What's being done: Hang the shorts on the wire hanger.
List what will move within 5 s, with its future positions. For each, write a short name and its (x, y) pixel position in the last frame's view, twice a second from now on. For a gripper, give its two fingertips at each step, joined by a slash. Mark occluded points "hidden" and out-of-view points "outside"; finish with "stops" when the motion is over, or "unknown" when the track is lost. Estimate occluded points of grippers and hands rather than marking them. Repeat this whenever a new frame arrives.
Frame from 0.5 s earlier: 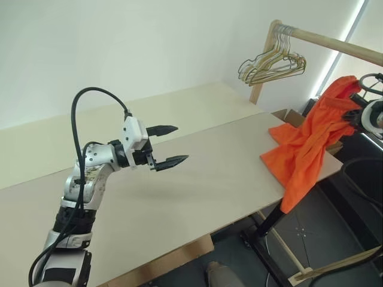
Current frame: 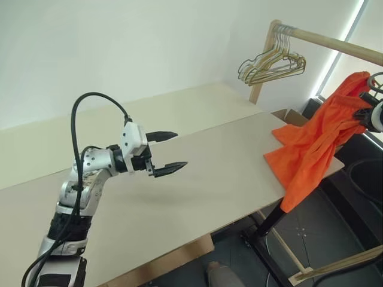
orange shorts: (317, 139) (322, 138) (326, 136) (322, 135) (310, 127) (311, 119) (323, 121) (335, 126) (338, 128) (337, 122) (340, 120)
left gripper: (178, 135)/(188, 162) (185, 140)/(193, 168) (192, 144)/(197, 174) (196, 149)/(199, 179) (196, 150)/(200, 180) (189, 151)/(194, 181) (184, 155)/(191, 183) (181, 158)/(189, 185) (183, 158)/(192, 186) (188, 159)/(195, 188) (195, 159)/(200, 188)
right gripper: (351, 109)/(352, 115) (357, 109)/(358, 115) (363, 109)/(364, 114) (361, 112)/(363, 117) (341, 98)/(342, 103) (336, 79)/(337, 84) (341, 77)/(342, 81) (352, 75)/(353, 79) (357, 76)/(359, 80) (361, 71)/(362, 76) outside

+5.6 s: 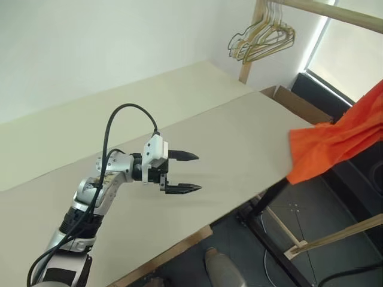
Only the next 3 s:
orange shorts: (347, 134) (338, 134) (333, 141) (325, 150) (331, 166) (366, 197) (380, 215)
left gripper: (199, 158)/(202, 187) (198, 158)/(200, 188) (197, 158)/(200, 187) (195, 156)/(199, 184) (178, 150)/(187, 176) (145, 141)/(162, 165) (132, 140)/(152, 162)
right gripper: outside outside (369, 113)/(370, 118) (360, 114)/(365, 120) (328, 120)/(331, 132) (264, 115)/(255, 133) (239, 119)/(227, 140)

